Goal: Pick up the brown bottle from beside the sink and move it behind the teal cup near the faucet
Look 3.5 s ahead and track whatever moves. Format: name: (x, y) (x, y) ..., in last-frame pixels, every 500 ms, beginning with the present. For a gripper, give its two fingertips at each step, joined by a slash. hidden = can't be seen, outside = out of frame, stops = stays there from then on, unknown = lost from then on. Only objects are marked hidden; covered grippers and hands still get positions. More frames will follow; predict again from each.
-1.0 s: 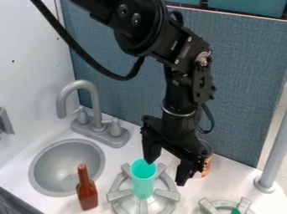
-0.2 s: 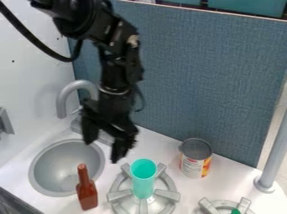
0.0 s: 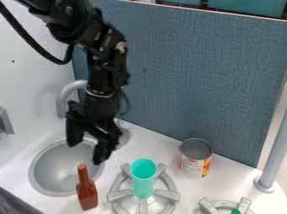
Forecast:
brown bottle: (87, 190) (87, 190) (87, 190) (85, 190) (87, 179) (100, 153) (119, 132) (126, 143)
black robot gripper: (72, 145)/(97, 164) (70, 153)/(90, 170) (70, 160)/(89, 176) (71, 165)/(85, 175) (77, 159)/(85, 163) (89, 135)/(97, 139) (108, 118)/(116, 120) (117, 126)/(125, 129)

